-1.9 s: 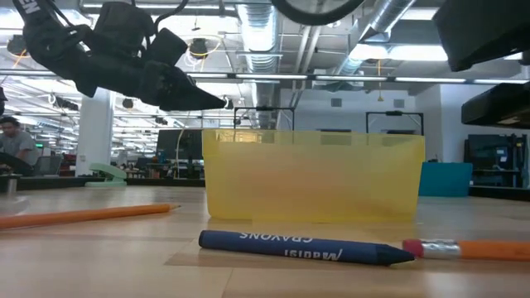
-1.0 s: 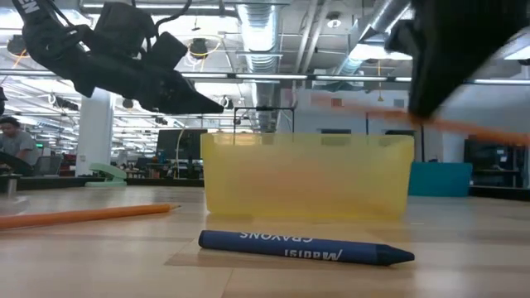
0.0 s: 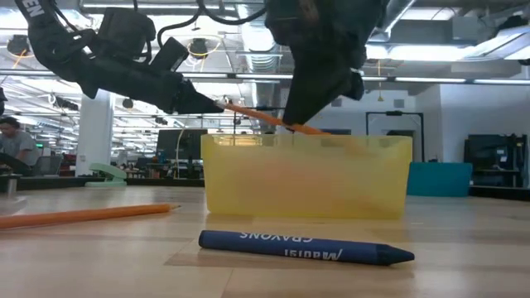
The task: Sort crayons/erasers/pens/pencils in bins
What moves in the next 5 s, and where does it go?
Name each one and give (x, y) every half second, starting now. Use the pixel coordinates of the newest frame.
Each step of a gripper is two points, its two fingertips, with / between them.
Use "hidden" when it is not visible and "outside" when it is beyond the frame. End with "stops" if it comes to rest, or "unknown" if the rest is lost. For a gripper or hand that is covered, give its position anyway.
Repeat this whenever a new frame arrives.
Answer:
robot's left gripper: (224, 109)/(224, 109) (224, 109)/(224, 109) (224, 109)/(224, 109) (224, 110)/(224, 110) (222, 117)/(222, 117) (220, 121)/(220, 121) stops
robot's right gripper: (287, 125)/(288, 126) (303, 156)/(303, 156) (303, 151)/(307, 155) (409, 104)/(409, 104) outside outside outside outside outside outside outside/(519, 118)

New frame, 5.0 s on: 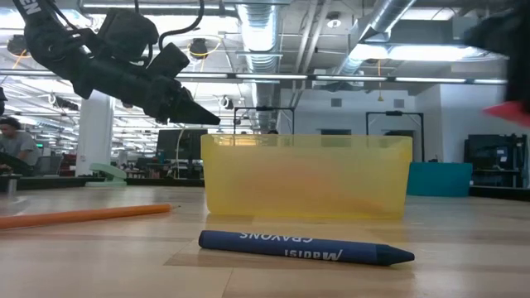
robot's left gripper: (220, 122)/(220, 122) (218, 126)/(218, 126) (218, 127)/(218, 127) (217, 127)/(217, 127) stops
robot's right gripper: outside/(519, 118) (385, 118)/(383, 119) (401, 148)/(404, 147) (414, 173)/(417, 172) (412, 179)/(420, 177) (380, 149)/(389, 148) (349, 170)/(353, 171) (350, 184)/(359, 184) (351, 198)/(358, 198) (354, 188)/(357, 188) (352, 158)/(355, 158)

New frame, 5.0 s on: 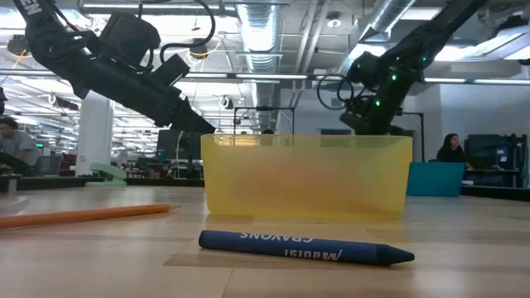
robot's left gripper: (215, 131)/(215, 131) (215, 130)/(215, 130) (215, 131)/(215, 131) (215, 131)/(215, 131) (215, 131)/(215, 131) (216, 128)/(216, 128) (217, 128)/(217, 128) (215, 138)/(215, 138) (183, 141)/(183, 141) (113, 145)/(113, 145) (69, 110)/(69, 110)
robot's right gripper: (352, 158)/(355, 158) (305, 135)/(306, 135) (279, 159)/(279, 158) (278, 168)/(278, 168) (275, 168)/(276, 167) (281, 159)/(281, 158) (283, 122)/(283, 122) (294, 81)/(294, 81) (295, 80)/(295, 80) (295, 81)/(295, 81) (294, 87)/(294, 87)

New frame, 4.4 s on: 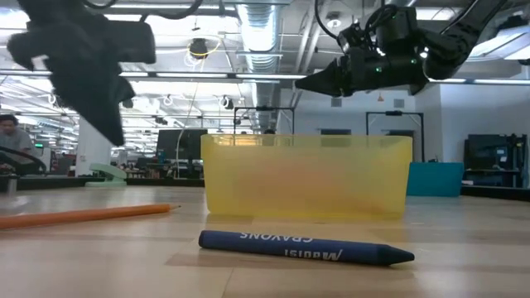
orange pencil: (79, 215) (79, 215) (79, 215) (79, 215) (79, 215) (79, 215) (53, 181) (68, 123) (154, 97) (247, 117) (298, 130)
robot's left gripper: (124, 145)/(124, 145) (80, 102)/(80, 102) (51, 145)/(52, 143) (42, 192)/(53, 200) (27, 231)/(38, 241) (2, 245)/outside outside (42, 115)/(41, 116) (141, 100)/(140, 101) (258, 109)/(258, 110) (281, 140)/(281, 141)
robot's right gripper: (295, 82)/(295, 82) (293, 83)/(293, 83) (309, 87)/(308, 87) (313, 79)/(313, 79) (315, 81)/(315, 81) (315, 84)/(315, 84) (317, 90)/(317, 90) (320, 91)/(320, 92) (349, 78)/(349, 78) (371, 87)/(370, 87) (375, 99)/(375, 100)

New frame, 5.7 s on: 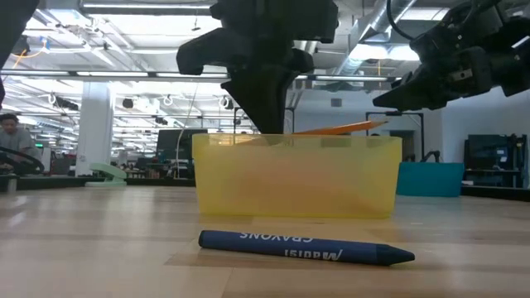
robot's left gripper: (277, 142)/(276, 143) (281, 141)/(277, 143) (277, 138)/(270, 142) (231, 95)/(230, 95) (176, 91)/(176, 91) (148, 157)/(148, 157) (167, 94)/(167, 94) (181, 83)/(181, 83) (171, 84)/(171, 84) (166, 83)/(166, 83) (167, 83)/(167, 83)
robot's right gripper: (375, 99)/(375, 99) (376, 100)/(375, 100) (376, 100)/(376, 100) (379, 94)/(379, 94) (382, 81)/(382, 81) (380, 81)/(380, 82) (380, 57)/(380, 57) (390, 50)/(390, 50) (383, 24)/(376, 39) (358, 112)/(354, 140) (358, 196)/(353, 196)

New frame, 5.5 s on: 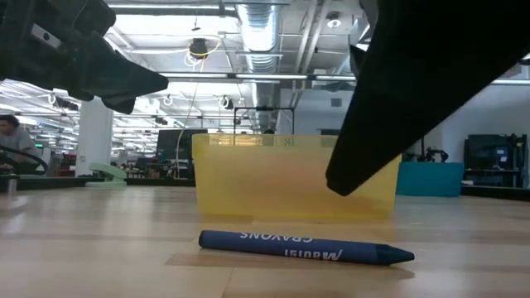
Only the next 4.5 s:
blue crayon: (306, 248) (308, 245) (309, 243) (319, 243) (345, 243) (369, 247) (382, 264) (393, 275) stops
robot's right gripper: (346, 192)/(343, 193) (365, 287)/(357, 263) outside/(389, 283) outside/(392, 285) (403, 290)/(396, 279) (411, 223)/(404, 218) (403, 199)/(395, 196) (490, 140)/(430, 158) (493, 197)/(426, 194) outside/(435, 256)

